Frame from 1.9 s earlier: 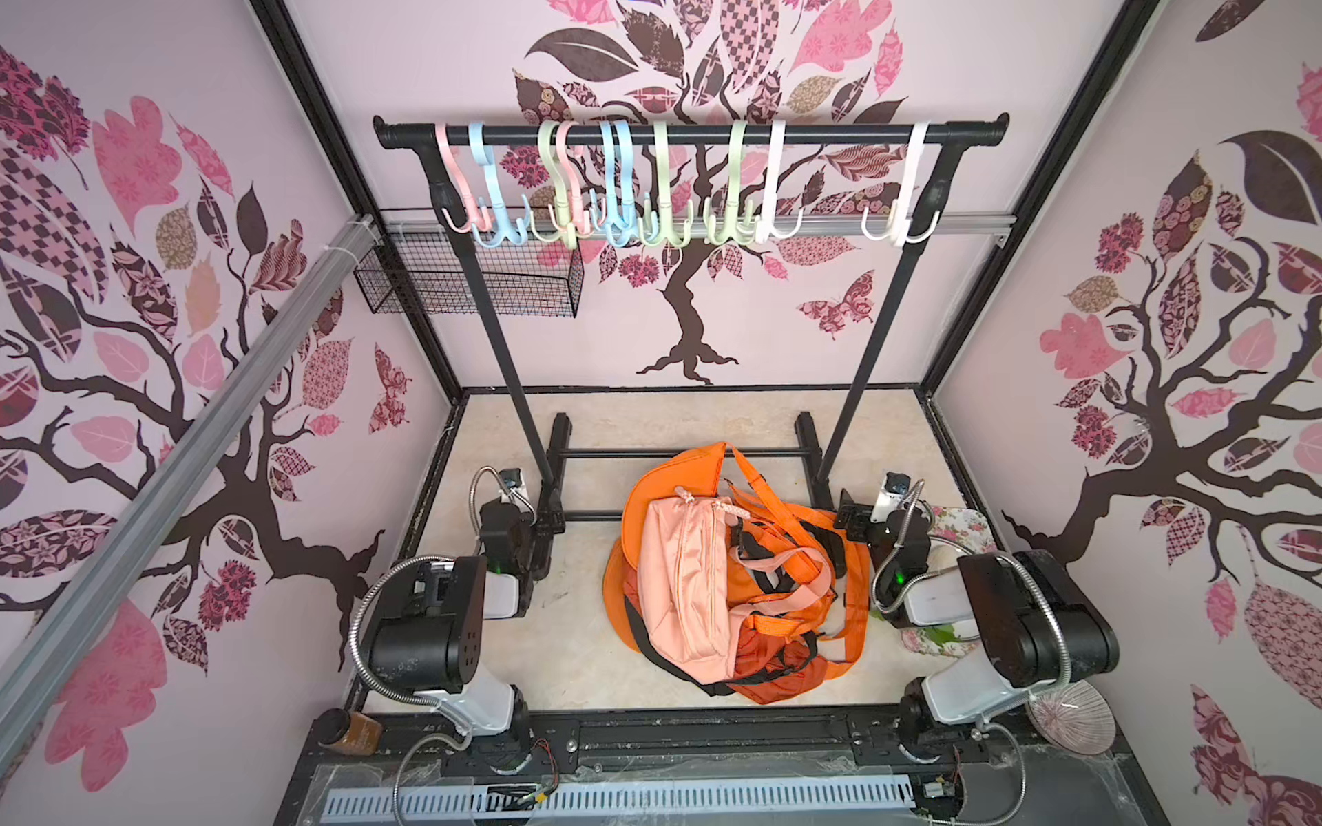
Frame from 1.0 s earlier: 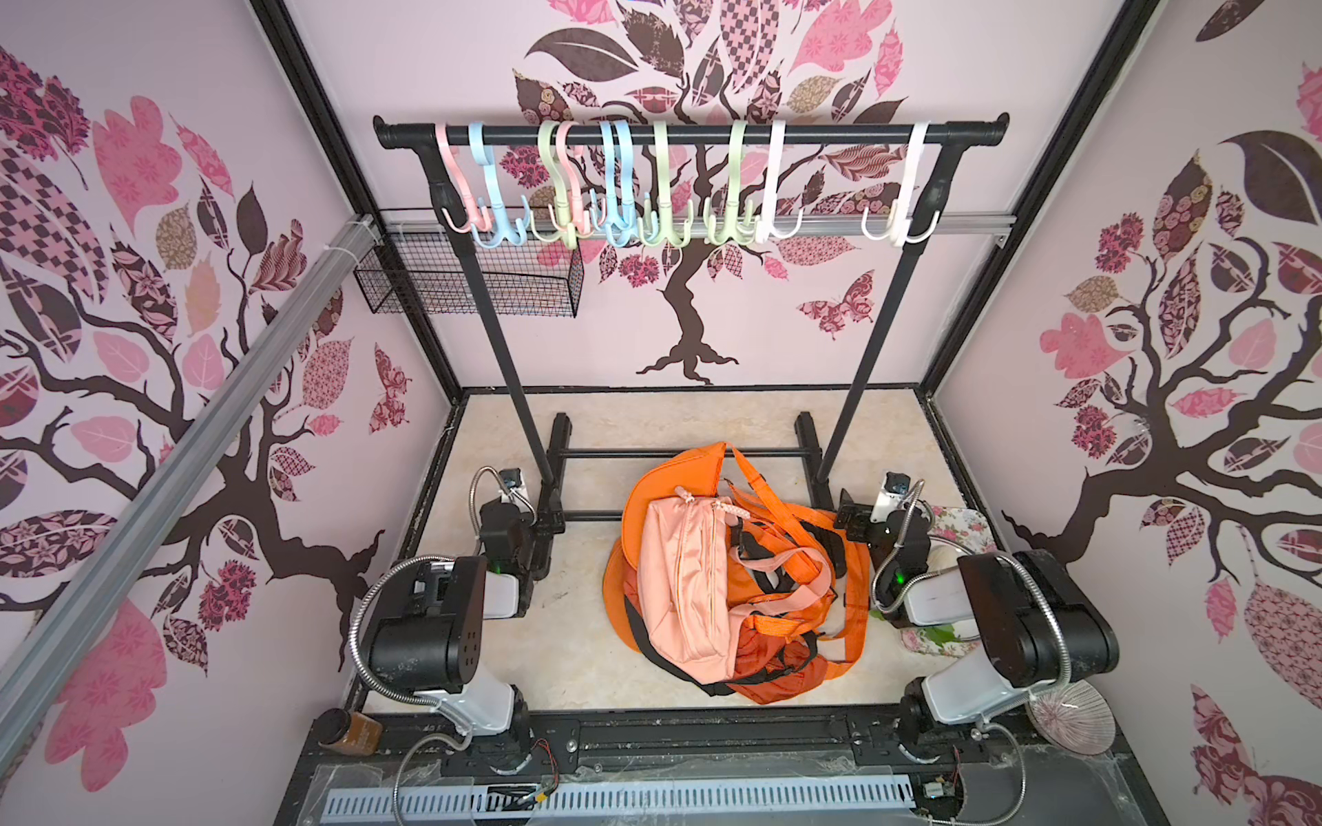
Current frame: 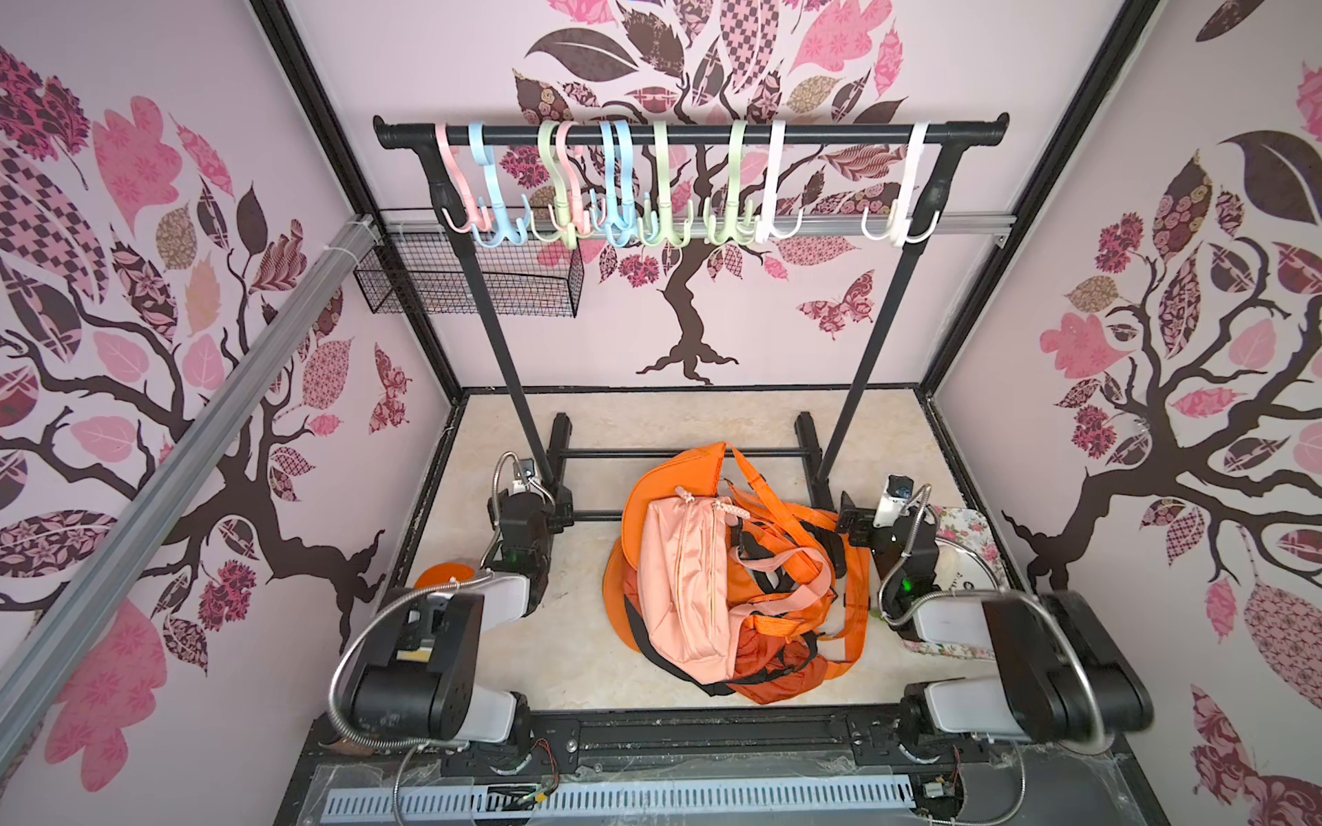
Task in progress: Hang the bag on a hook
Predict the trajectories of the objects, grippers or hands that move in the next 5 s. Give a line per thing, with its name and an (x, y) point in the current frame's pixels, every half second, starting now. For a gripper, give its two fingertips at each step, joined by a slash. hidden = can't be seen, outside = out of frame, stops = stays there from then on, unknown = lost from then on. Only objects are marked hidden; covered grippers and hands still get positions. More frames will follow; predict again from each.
pink waist bag: (698, 580) (698, 580) (698, 580) (702, 584) (698, 576) (678, 549) (668, 545) (664, 550) (671, 533) (713, 459) (736, 409)
robot's left gripper: (507, 485)/(556, 480) (573, 452)/(625, 449) (614, 546)/(664, 553) (657, 567)/(699, 576) (686, 550)/(686, 551) (654, 509)/(655, 509) (648, 514)/(649, 514) (641, 523)/(641, 523) (640, 525)/(641, 525) (670, 475)/(670, 475) (699, 447)/(699, 447)
robot's right gripper: (843, 491)/(893, 493) (842, 460)/(885, 478) (815, 507)/(857, 521) (821, 514)/(864, 528) (822, 519)/(862, 532) (791, 532)/(826, 533) (779, 547)/(808, 543) (774, 550)/(792, 548) (797, 494)/(798, 494) (916, 317)/(918, 317) (942, 213)/(943, 213)

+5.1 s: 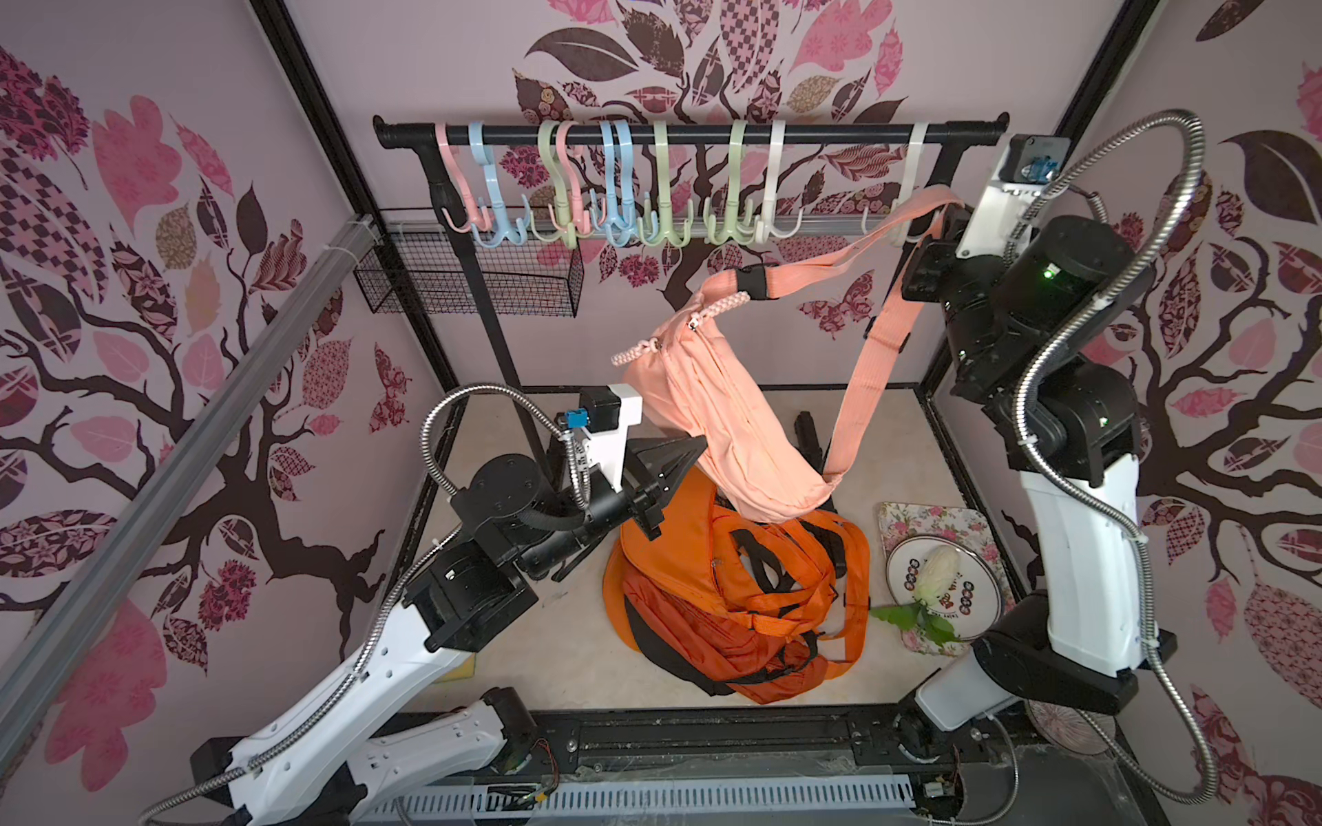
pink waist bag: (740, 401) (768, 372) (764, 392) (764, 401) (775, 392) (785, 383) (781, 370) (783, 365) (796, 380) (812, 411) (836, 410)
robot's left gripper: (703, 440)/(703, 440) (732, 414)/(732, 414) (737, 418)/(737, 419) (737, 422)/(738, 422) (737, 405)/(738, 405) (749, 392)/(749, 392) (757, 363)/(757, 363) (762, 348)/(762, 349) (763, 380)/(763, 381) (734, 391)/(760, 399) (699, 435)/(730, 445)
robot's right gripper: (952, 203)/(953, 203) (962, 201)/(963, 201) (901, 267)/(902, 267) (899, 282)/(900, 282) (933, 223)/(935, 223) (899, 244)/(901, 244) (907, 231)/(908, 231) (904, 227)/(905, 227) (888, 275)/(889, 275) (864, 303)/(920, 300) (868, 370)/(926, 370)

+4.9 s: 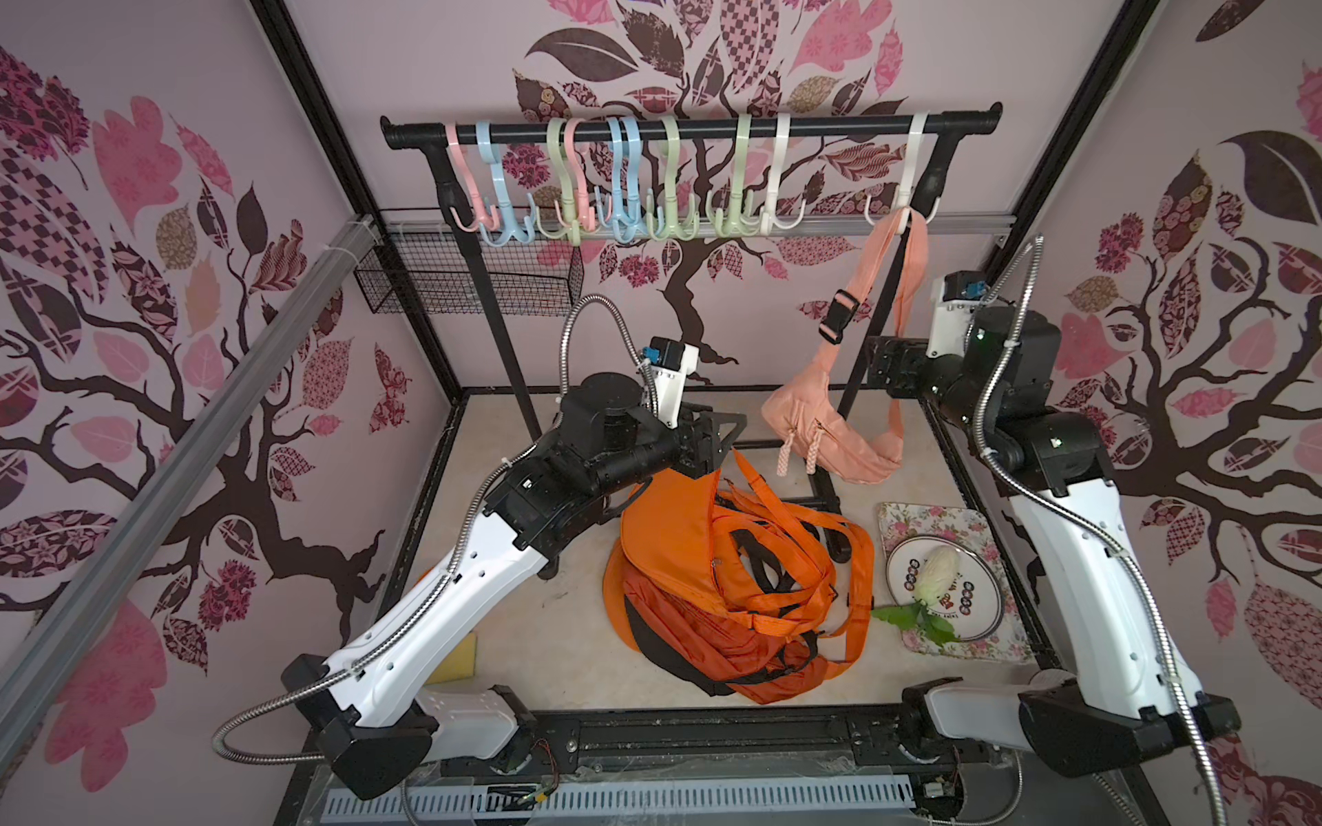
orange crescent bag: (698, 531) (698, 531) (698, 531) (698, 531) (698, 531) (699, 531) (696, 529) (681, 526) (674, 519) (676, 526) (668, 512)
robot's left gripper: (712, 410)/(741, 420) (629, 508)/(665, 511) (619, 519)/(648, 511) (625, 525)/(651, 518) (603, 515)/(639, 506) (623, 519)/(645, 512) (636, 509)/(636, 508) (633, 490)/(634, 490) stops
robot's right gripper: (868, 339)/(927, 338) (830, 493)/(878, 494) (807, 553)/(846, 557) (804, 548)/(840, 553) (804, 556)/(837, 562) (805, 557)/(828, 562) (816, 562)/(817, 562) (825, 542)/(825, 542) (801, 555)/(808, 556) (794, 558)/(808, 561) (802, 545)/(803, 545)

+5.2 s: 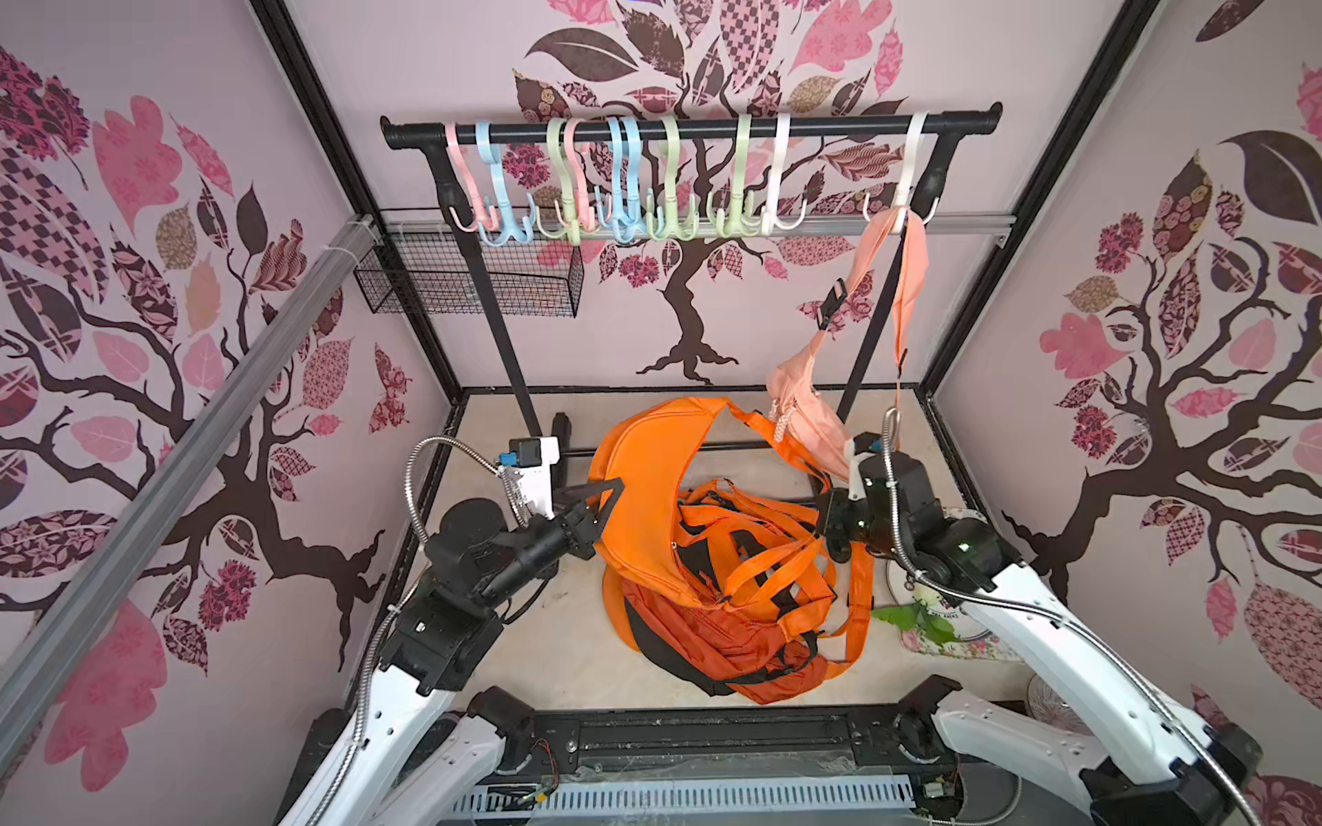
pink waist bag: (830, 407) (830, 407) (830, 407) (830, 407) (824, 407) (816, 400) (814, 392) (850, 417) (877, 416) (863, 412) (844, 406)
orange crescent bag: (661, 500) (647, 440) (638, 391) (630, 343) (713, 370) (705, 380) (675, 394) (722, 421) (761, 426) (771, 421) (772, 358)
white hook: (777, 186) (777, 186) (777, 186) (777, 186) (777, 186) (774, 185) (768, 184) (785, 184) (813, 183) stops
robot's left gripper: (620, 484)/(620, 484) (590, 466)/(590, 467) (577, 436)/(577, 436) (593, 418)/(594, 419) (687, 460)/(688, 461) (663, 433)/(664, 434) (654, 447)/(654, 447) (701, 476)/(702, 476) (736, 479)/(736, 479) (693, 493)/(722, 510) (638, 527)/(675, 539)
robot's right gripper: (817, 496)/(818, 496) (856, 346)/(857, 346) (851, 219)/(852, 218) (844, 194)/(845, 194) (809, 205)/(810, 205) (789, 234)/(790, 233) (774, 284)/(775, 284) (821, 280)/(822, 280) (869, 283)/(871, 283) (855, 322)/(904, 322) (843, 429)/(888, 430)

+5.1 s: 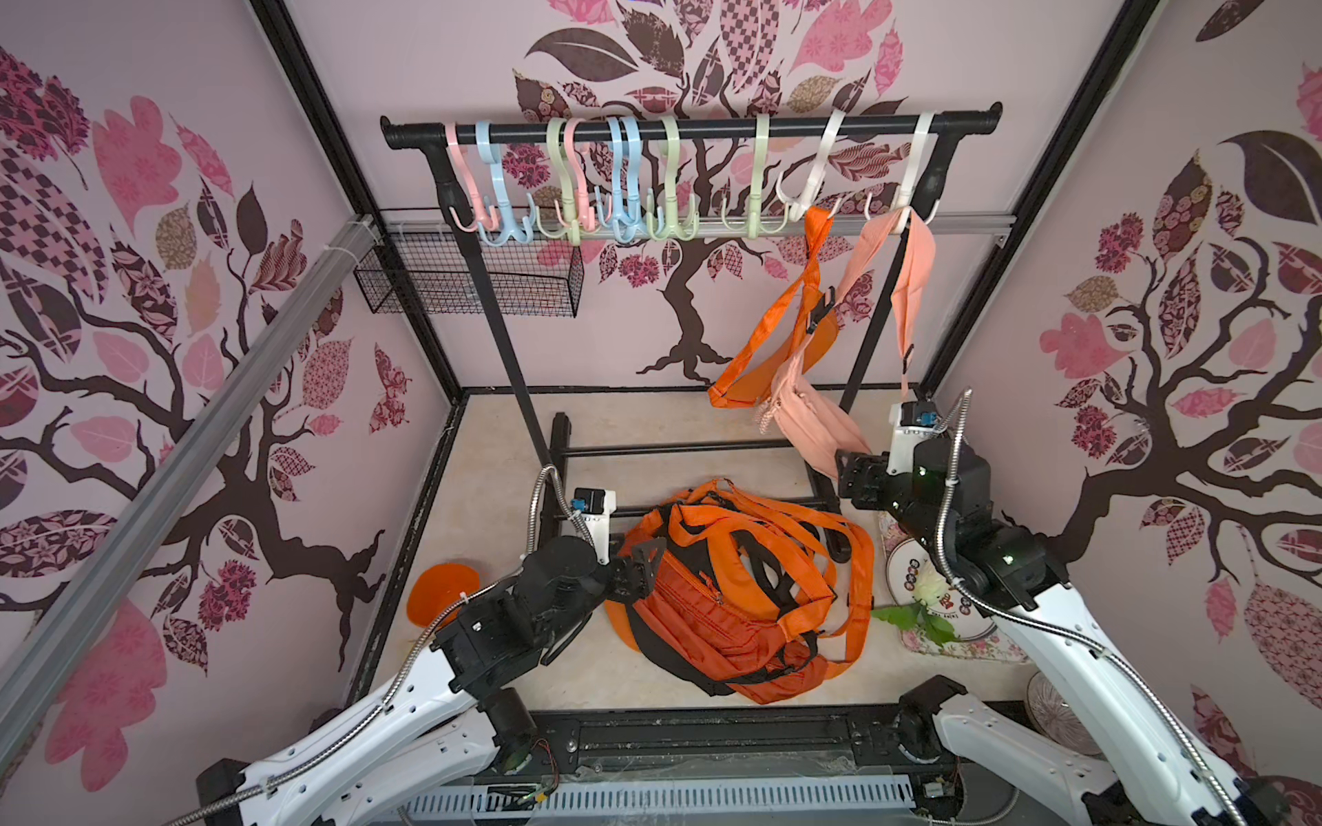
pink waist bag: (841, 405) (868, 410) stops
orange crescent bag: (773, 345) (772, 370) stops
red-orange waist bag: (708, 607) (708, 607) (708, 607) (708, 607) (707, 604) (697, 582) (681, 531) (666, 450) (655, 406) (661, 392) (671, 397)
robot's left gripper: (625, 536)/(662, 543) (616, 577)/(650, 573) (616, 590)/(649, 584) (624, 590)/(651, 584) (639, 585)/(644, 584) (631, 564)/(632, 564) (604, 528)/(605, 529) (591, 468)/(592, 468) (582, 418)/(582, 418) (606, 391)/(607, 392) (614, 381)/(615, 381)
robot's right gripper: (833, 452)/(877, 453) (791, 539)/(830, 536) (772, 552)/(806, 545) (772, 552)/(793, 547) (784, 553)/(785, 553) (802, 479)/(803, 479) (835, 362)/(836, 362) (811, 216)/(812, 215) (787, 208)/(788, 207) (767, 214)/(768, 214) (760, 238)/(761, 237)

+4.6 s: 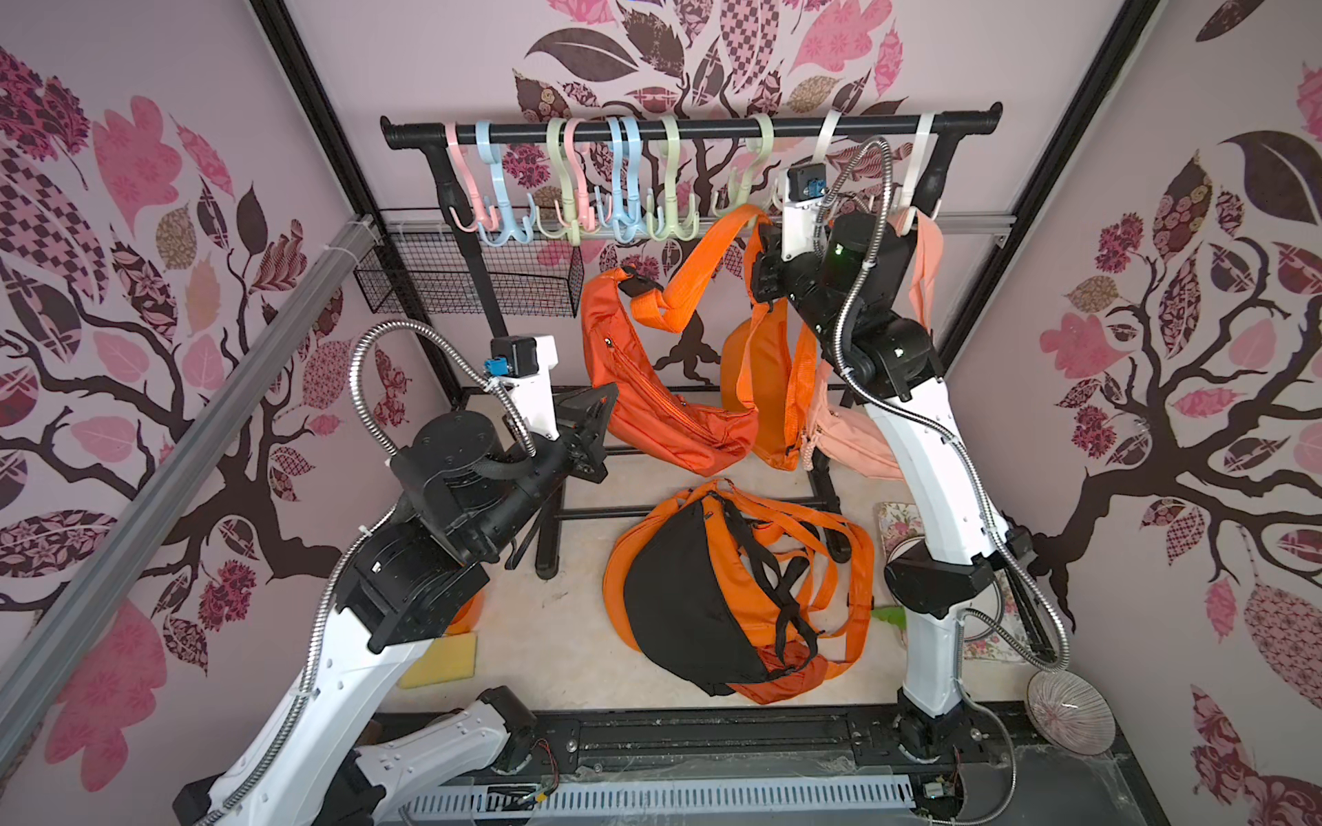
red-orange waist bag: (663, 390) (673, 399) (685, 412) (694, 427) (702, 439) (711, 446) (716, 449) (721, 452) (735, 453) (748, 454) (754, 434)
green hook: (748, 176) (742, 173) (740, 172) (735, 176) (724, 180) (715, 182) (713, 183) (711, 184) (725, 184) (740, 184) (761, 181)
robot's left gripper: (610, 387)/(610, 387) (611, 380)/(611, 380) (635, 396)/(636, 396) (645, 413)/(645, 413) (642, 428)/(642, 428) (647, 442)/(648, 442) (657, 450)/(658, 450) (661, 453)/(661, 453) (673, 460)/(673, 460) (688, 463)/(688, 463) (677, 472)/(697, 471)
robot's right gripper: (760, 221)/(761, 221) (758, 245)/(759, 244) (748, 277)/(749, 277) (749, 313)/(750, 313) (760, 326)/(784, 315) (753, 342)/(792, 325) (769, 345)/(822, 323) (757, 361)/(808, 340) (744, 386)/(777, 370) (822, 359)/(837, 357) (820, 383)/(864, 380)

